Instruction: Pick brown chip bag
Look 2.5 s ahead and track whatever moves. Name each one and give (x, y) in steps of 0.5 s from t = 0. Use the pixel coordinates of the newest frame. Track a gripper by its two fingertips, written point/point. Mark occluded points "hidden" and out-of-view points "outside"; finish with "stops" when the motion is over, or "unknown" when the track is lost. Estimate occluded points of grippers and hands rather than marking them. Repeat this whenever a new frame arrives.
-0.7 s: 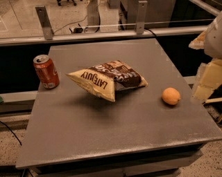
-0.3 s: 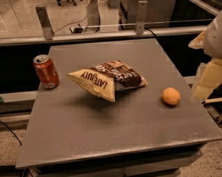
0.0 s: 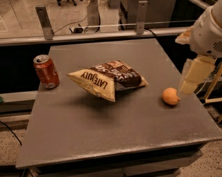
brown chip bag: (108, 79) (108, 79) (108, 79) (107, 80) (106, 84) (107, 84)
robot gripper: (181, 96)/(176, 41) (133, 90)/(126, 39) (119, 91)/(108, 43) (117, 94)/(105, 53) (109, 95)/(99, 72) (109, 92)/(101, 74)

